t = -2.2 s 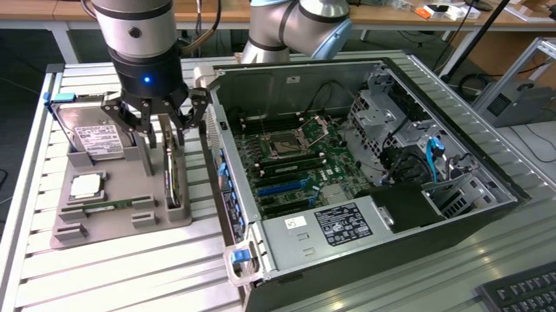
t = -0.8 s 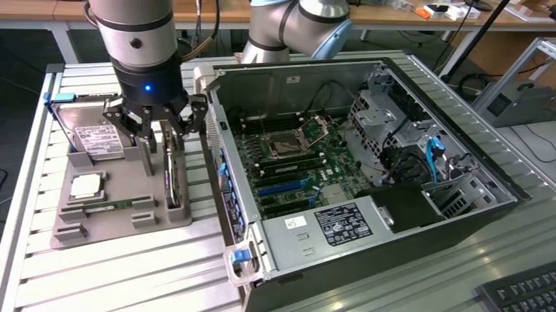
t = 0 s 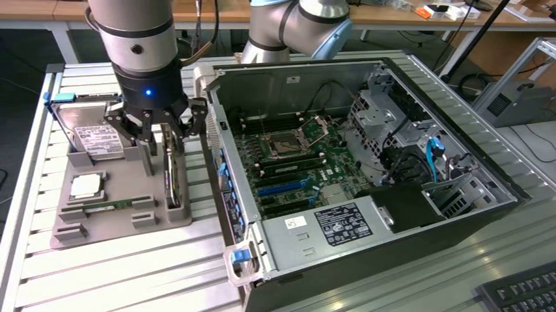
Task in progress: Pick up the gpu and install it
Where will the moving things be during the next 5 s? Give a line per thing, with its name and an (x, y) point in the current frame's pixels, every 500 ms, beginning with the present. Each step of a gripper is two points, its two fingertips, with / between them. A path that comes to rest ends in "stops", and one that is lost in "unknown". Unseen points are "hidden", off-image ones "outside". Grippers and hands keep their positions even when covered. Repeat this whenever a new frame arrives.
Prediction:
gripper: (180, 147)/(156, 149) (180, 149)/(156, 151) (180, 151)/(156, 153) (180, 153)/(157, 155) (181, 154)/(157, 157) (180, 156)/(157, 158) (180, 156)/(157, 159) (180, 158)/(157, 160) (181, 159)/(158, 162) stops

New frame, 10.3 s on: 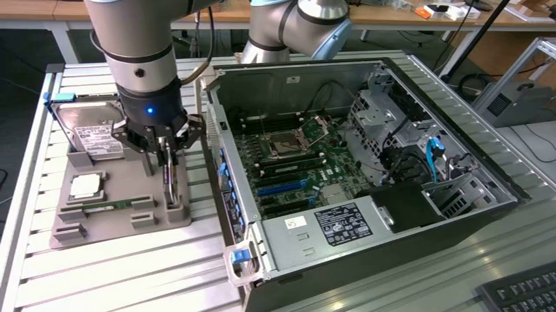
graphics card: (169, 163) (168, 161) (168, 159) (167, 157) (167, 155) (166, 153) (165, 151) (165, 149) (164, 147) (163, 145) (162, 143)
gripper: (174, 159)/(164, 160) (173, 156)/(163, 157) (173, 154)/(163, 156) (173, 153)/(162, 154) (172, 151)/(162, 152) (172, 149)/(161, 150) (172, 147)/(161, 148) (171, 144)/(160, 145) (171, 142)/(160, 143) (170, 140)/(159, 141) (170, 138)/(159, 139)

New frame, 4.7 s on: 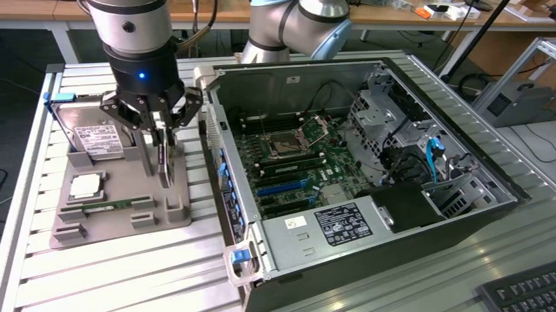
graphics card: (162, 144) (162, 142) (162, 139) (160, 130) (158, 119) (156, 113) (155, 106) (154, 99) (153, 95) (155, 95) (158, 95)
gripper: (170, 139)/(159, 140) (170, 137)/(158, 138) (169, 135)/(158, 136) (168, 131)/(157, 132) (166, 117)/(154, 118) (162, 96)/(148, 97) (161, 91)/(147, 92) (160, 88)/(147, 89) (160, 88)/(147, 89) (162, 89)/(148, 89) (165, 89)/(151, 89)

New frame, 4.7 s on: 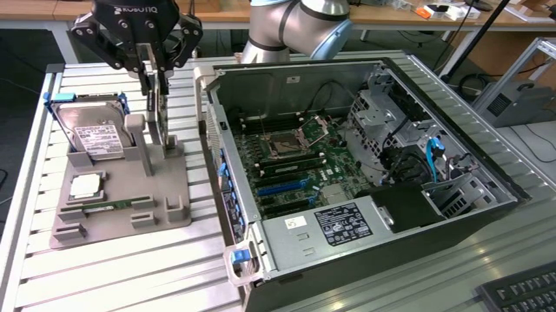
graphics card: (156, 95) (159, 95) (163, 94) (166, 94) (169, 94) (172, 94) (176, 93) (181, 93) (186, 92) (190, 92) (195, 92)
gripper: (163, 89)/(149, 89) (166, 89)/(153, 89) (169, 89)/(156, 89) (172, 88)/(159, 89) (176, 88)/(162, 89) (179, 88)/(165, 89) (182, 88)/(169, 89) (187, 88)/(174, 88) (190, 88)/(177, 88) (195, 87)/(182, 88) (199, 87)/(186, 88)

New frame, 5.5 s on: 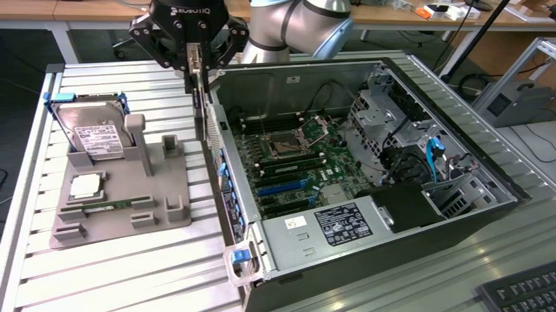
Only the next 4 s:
graphics card: (200, 92) (204, 91) (207, 91) (210, 91) (214, 91) (218, 90) (220, 90) (224, 90) (227, 90)
gripper: (203, 87)/(190, 87) (207, 87)/(195, 87) (210, 86)/(198, 87) (214, 86)/(201, 87) (217, 86)/(205, 86) (221, 86)/(209, 86) (224, 85)/(212, 86) (227, 86)/(215, 86) (230, 86)/(218, 87)

